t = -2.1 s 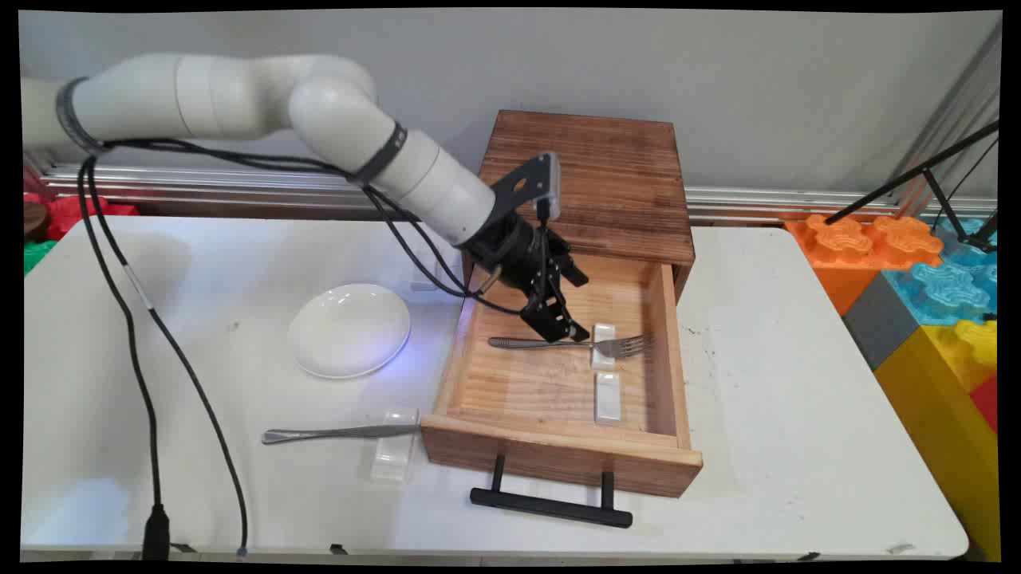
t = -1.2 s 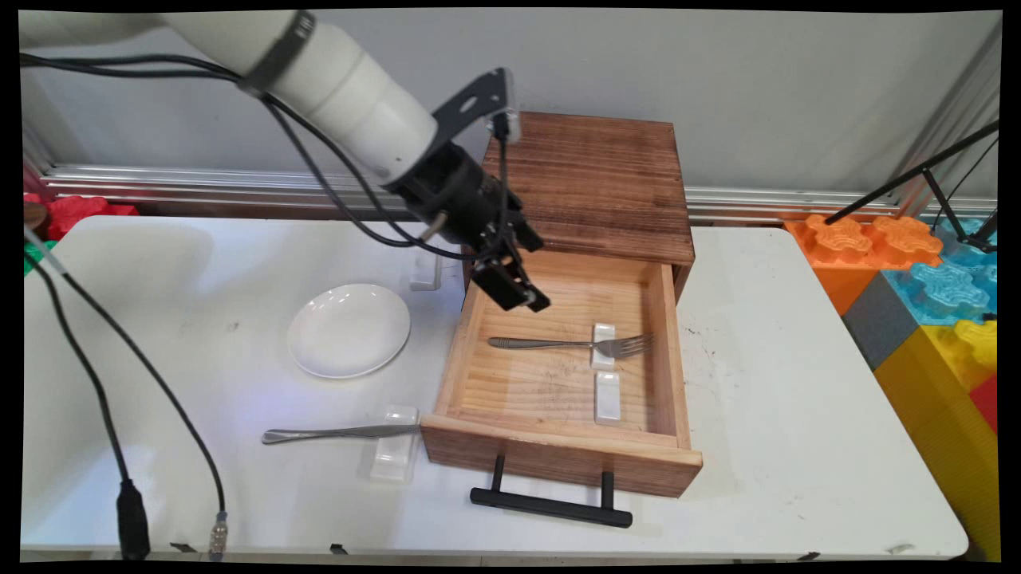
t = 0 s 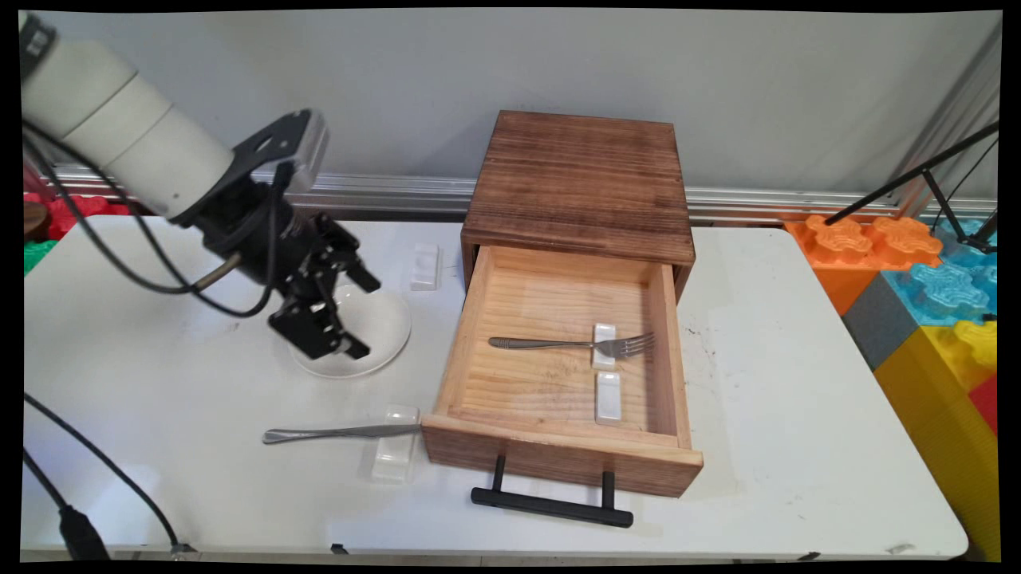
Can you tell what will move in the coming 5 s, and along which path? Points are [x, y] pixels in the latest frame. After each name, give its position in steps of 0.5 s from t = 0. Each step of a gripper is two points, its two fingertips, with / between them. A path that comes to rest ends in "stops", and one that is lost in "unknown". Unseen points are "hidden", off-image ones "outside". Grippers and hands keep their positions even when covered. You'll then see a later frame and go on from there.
silver table knife: [341, 432] [341, 432] [341, 432] [341, 432] [341, 432] [341, 432] [342, 427] [338, 420] [331, 410] [331, 383] [345, 352]
black robot gripper: [364, 352]/[375, 287] [341, 388]/[354, 323] [331, 419]/[347, 355] [332, 438]/[347, 374] [333, 456]/[348, 392] [339, 459]/[352, 400] [348, 443]/[355, 414] [346, 429]/[350, 416] [336, 419]/[341, 407] [335, 394]/[339, 381] [351, 363]/[355, 349]

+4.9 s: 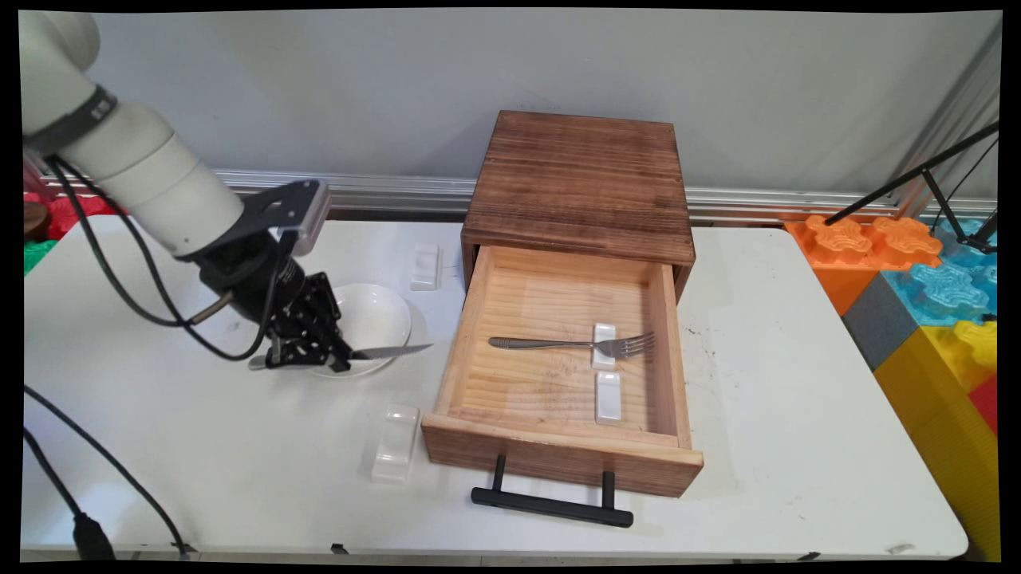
silver table knife: [340, 356] [381, 332] [439, 319] [502, 316] [548, 320] [572, 331] [579, 345] [574, 361] [567, 372] [561, 380] [559, 386]
black robot gripper: [346, 367]/[351, 352] [387, 343]/[390, 328] [442, 330]/[446, 316] [503, 327]/[505, 312] [548, 331]/[550, 317] [573, 343]/[575, 329] [579, 358]/[581, 344] [576, 372]/[578, 358] [569, 384]/[570, 369] [563, 391]/[565, 377] [562, 396]/[563, 382]

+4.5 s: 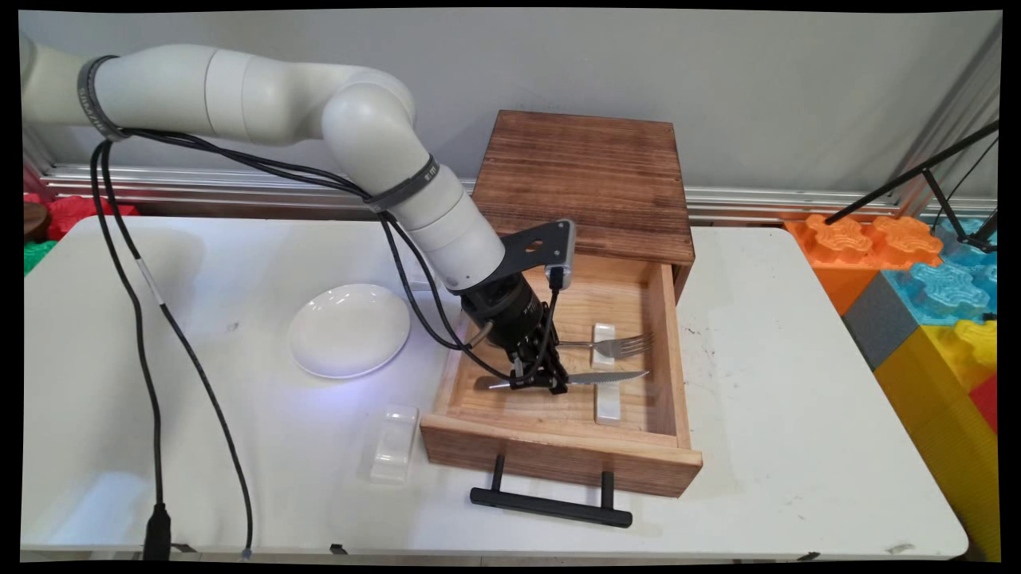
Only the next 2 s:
black robot gripper: [563, 391]/[565, 376] [562, 396]/[563, 382] [560, 401]/[562, 387] [562, 406]/[564, 389] [566, 414]/[570, 381]

